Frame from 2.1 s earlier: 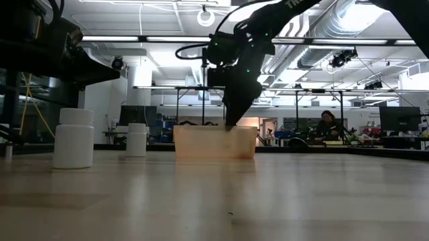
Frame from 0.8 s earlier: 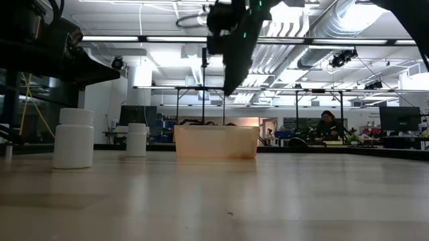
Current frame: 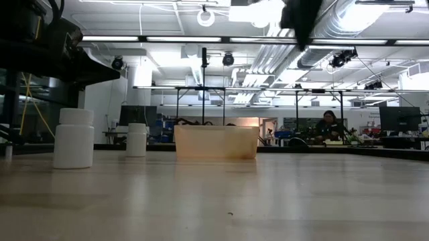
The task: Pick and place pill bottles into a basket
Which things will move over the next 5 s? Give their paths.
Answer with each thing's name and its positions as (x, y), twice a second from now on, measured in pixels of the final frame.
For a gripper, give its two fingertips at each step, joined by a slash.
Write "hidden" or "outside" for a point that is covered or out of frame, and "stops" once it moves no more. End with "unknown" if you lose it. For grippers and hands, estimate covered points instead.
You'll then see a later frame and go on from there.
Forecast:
small white pill bottle: hidden hidden hidden hidden hidden hidden hidden hidden (274, 81) (219, 74) (221, 96)
robot's right gripper: (307, 42)/(302, 52) outside outside outside outside outside outside outside (271, 79)/(270, 83) (218, 60)/(221, 64) (225, 91)/(228, 93)

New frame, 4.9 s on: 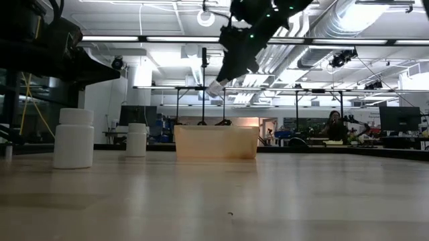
small white pill bottle: (217, 86) (233, 122) (243, 131) hidden hidden hidden hidden hidden hidden hidden hidden
robot's left gripper: (118, 77)/(118, 75) (118, 77)/(118, 75) (118, 77)/(118, 75) (118, 77)/(118, 75) (118, 77)/(118, 75) (118, 77)/(118, 75) (118, 77)/(118, 76) (118, 77)/(118, 75) (118, 76)/(118, 74) (118, 74)/(118, 71) (126, 47)/(121, 34)
robot's right gripper: (218, 81)/(222, 83) (231, 120)/(234, 121) (241, 129)/(244, 130) (239, 129)/(244, 131) (218, 96)/(221, 100) (255, 102)/(255, 103) (309, 40)/(309, 40) (328, 28)/(328, 28) (319, 44)/(319, 44) (316, 58)/(316, 58) (315, 55)/(315, 55)

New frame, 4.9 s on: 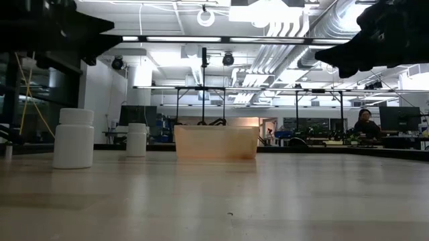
white pill bottle: (136, 140) (136, 140) (136, 140) (136, 140) (136, 140) (136, 140) (161, 114) (183, 103) (191, 114) (190, 120) hidden
robot's left gripper: (123, 41)/(114, 26) (142, 79)/(140, 75) (145, 101)/(147, 102) (140, 111)/(142, 112) (137, 126)/(137, 130) (136, 135)/(136, 138) (157, 117)/(158, 119) (183, 95)/(184, 94) (188, 114)/(190, 115) (187, 117)/(188, 119) (188, 105)/(189, 106)
robot's right gripper: (315, 55)/(315, 55) (315, 62)/(315, 62) (317, 69)/(317, 69) (316, 71)/(316, 71) (316, 71)/(316, 71) (316, 71)/(316, 71) (317, 73)/(317, 73) stops

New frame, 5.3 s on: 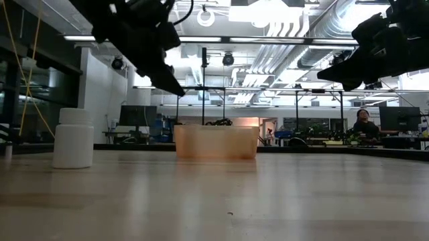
large white pill bottle: (74, 139) (74, 139) (74, 139) (46, 147) (32, 150) (27, 150) (22, 149) (39, 143) (147, 111) (202, 99) (215, 109)
robot's left gripper: (181, 95)/(177, 89) (111, 95)/(96, 73) (100, 102)/(78, 91) (96, 118)/(75, 113) (62, 123)/(68, 116) (32, 142)/(50, 139) (29, 157)/(46, 156) (29, 161)/(31, 161) (156, 114)/(158, 115) (205, 93)/(211, 90) (218, 110)/(226, 107)

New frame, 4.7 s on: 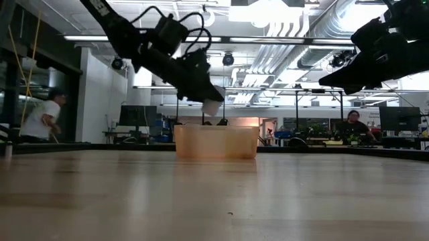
large white pill bottle: (214, 101) (217, 114) (218, 121) hidden hidden hidden hidden hidden hidden hidden hidden
robot's left gripper: (213, 101)/(220, 99) (218, 114)/(225, 111) (217, 122)/(224, 120) (220, 123)/(227, 121) (221, 118)/(227, 117) (215, 80)/(216, 77) (142, 52)/(141, 50) (109, 50)/(108, 49) (108, 56)/(107, 56) (106, 56)/(104, 55) (100, 59)/(98, 58)
robot's right gripper: (319, 82)/(319, 82) (319, 82)/(319, 83) (320, 85)/(320, 85) (320, 85)/(320, 85) (320, 85)/(320, 85) (320, 86)/(320, 86) (319, 87)/(319, 88) (319, 75)/(319, 75) (316, 55)/(316, 55) (320, 55)/(320, 55) (330, 50)/(330, 50)

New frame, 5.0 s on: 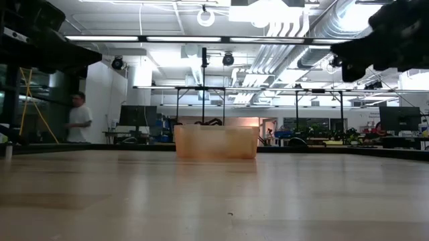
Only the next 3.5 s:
robot's left gripper: (100, 59)/(98, 58) (92, 58)/(83, 54) (96, 59)/(79, 52) stops
robot's right gripper: (330, 50)/(330, 50) (337, 44)/(336, 44) stops

